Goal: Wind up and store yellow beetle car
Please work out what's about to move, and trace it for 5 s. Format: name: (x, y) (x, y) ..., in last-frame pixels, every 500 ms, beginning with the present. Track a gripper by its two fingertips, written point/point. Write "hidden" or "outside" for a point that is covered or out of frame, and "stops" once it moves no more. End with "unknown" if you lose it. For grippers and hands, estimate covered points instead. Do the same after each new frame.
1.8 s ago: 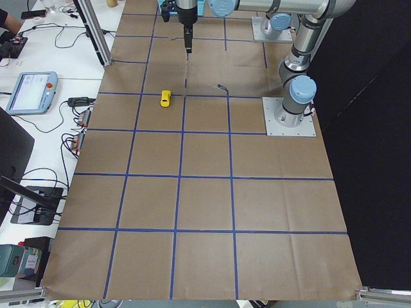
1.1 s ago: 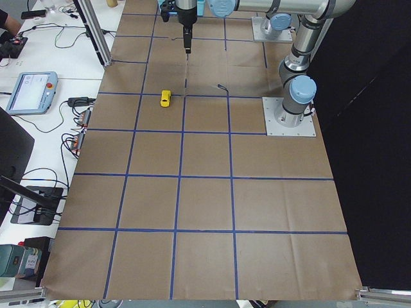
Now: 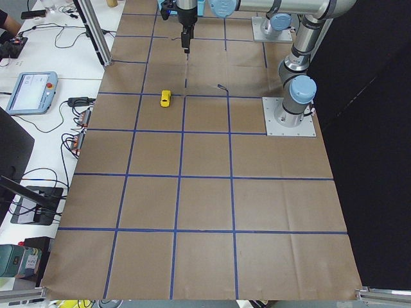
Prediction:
robot's left gripper: (188, 52)/(191, 39) (180, 57)/(191, 46) (170, 72)/(185, 63) (158, 82)/(176, 79) (153, 89)/(170, 89) (153, 93)/(170, 94) (155, 96)/(170, 97) (159, 98)/(167, 98) stops

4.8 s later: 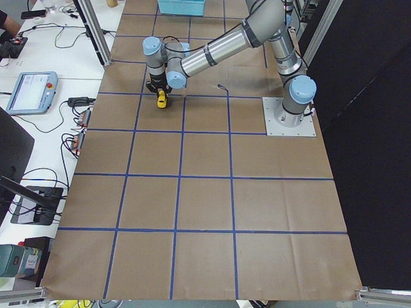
yellow beetle toy car: (162, 99) (162, 99) (162, 100) (162, 101) (162, 103) (161, 105) (161, 106) (161, 107) (161, 108) stops
robot's left gripper: (159, 99)/(166, 99) (159, 100)/(166, 100) (159, 101)/(166, 101) (159, 102)/(166, 102) (158, 105)/(165, 105) (158, 105)/(165, 105) (158, 107)/(165, 106) (158, 108)/(164, 108) (158, 109)/(165, 109) stops

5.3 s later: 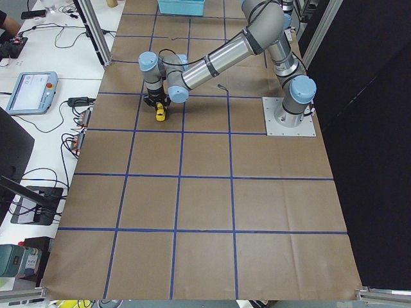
yellow beetle toy car: (161, 112) (163, 94) (166, 77) (168, 58) (169, 53) (169, 51) stops
robot's left gripper: (157, 112)/(164, 112) (154, 101)/(169, 99) (163, 68)/(179, 61) (179, 48)/(185, 36) (187, 47)/(189, 35) stops
robot's right gripper: outside outside outside outside outside outside (189, 6)/(175, 3) (182, 26)/(168, 24) (180, 39)/(166, 38) (177, 47)/(163, 47) (175, 51)/(161, 50)

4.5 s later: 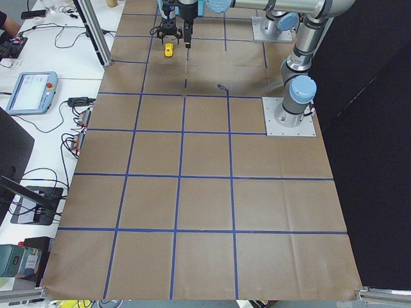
robot's right gripper: (177, 47)/(163, 47) (175, 51)/(161, 51) (174, 52)/(162, 52) (168, 45)/(162, 45) (168, 20)/(162, 20) (173, 1)/outside outside outside (180, 1)/outside (186, 5)/(186, 1) (188, 8)/(189, 4)

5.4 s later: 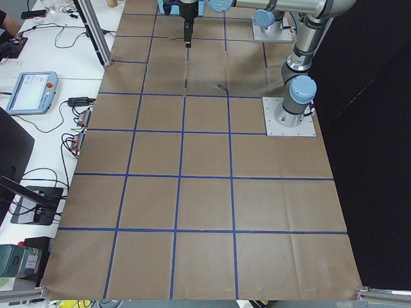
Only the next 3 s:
robot's right gripper: (186, 5)/outside outside outside outside (188, 1)/outside (192, 3)/outside (192, 1)/outside

